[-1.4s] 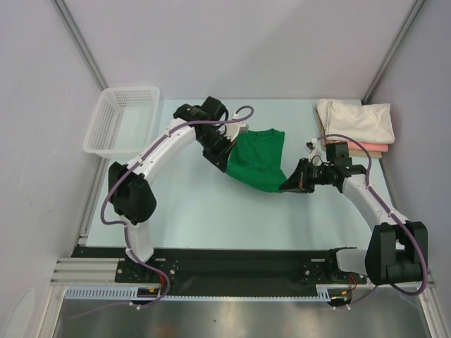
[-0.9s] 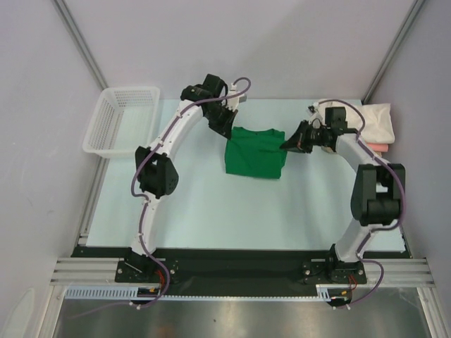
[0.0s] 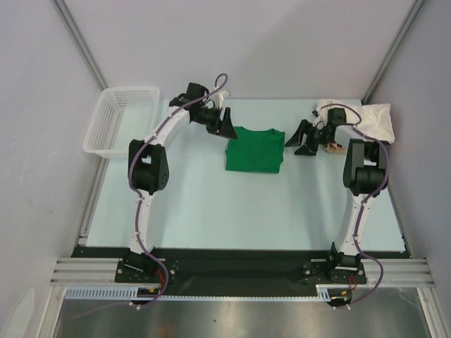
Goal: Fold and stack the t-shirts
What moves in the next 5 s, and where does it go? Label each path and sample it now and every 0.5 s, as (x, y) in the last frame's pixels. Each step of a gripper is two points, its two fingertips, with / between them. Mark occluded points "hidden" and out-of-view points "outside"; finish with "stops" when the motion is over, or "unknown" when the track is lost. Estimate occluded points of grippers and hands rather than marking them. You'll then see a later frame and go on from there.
green t-shirt: (255, 150) (255, 150) (255, 150) (260, 146) (285, 132) (311, 115) (323, 111) (338, 110) (347, 111) (349, 112) (352, 112)
robot's left gripper: (230, 137)/(238, 138) (235, 152)/(242, 151) (235, 155)/(243, 154) (234, 151)/(241, 151) (217, 138)/(224, 140) (221, 134)/(228, 137) (226, 135)/(233, 138) (232, 137)/(239, 140) (232, 137)/(238, 140) (232, 139)/(240, 142) (228, 137)/(238, 143)
robot's right gripper: (285, 146)/(294, 153) (273, 148)/(280, 155) (268, 148)/(275, 155) (273, 150)/(273, 150) (297, 127)/(297, 127) (325, 105)/(325, 105) (333, 101)/(333, 101) (356, 99)/(356, 99) (367, 106)/(367, 106) (370, 106)/(370, 106) (369, 105)/(380, 102)

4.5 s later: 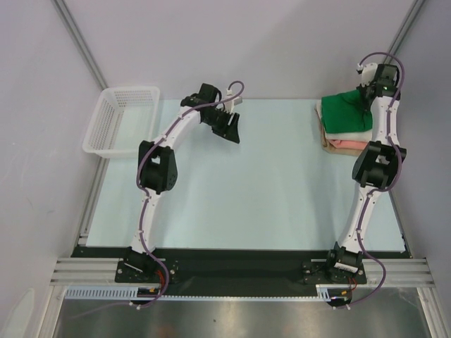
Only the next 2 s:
robot's left gripper: (232, 139)/(240, 142) (228, 137)/(238, 143) (204, 114)/(223, 121) (187, 122)/(208, 125) (183, 116)/(205, 119)
robot's right gripper: (370, 106)/(370, 106) (369, 105)/(380, 102) (318, 86)/(344, 79) (278, 136)/(300, 134) (278, 131)/(302, 128)

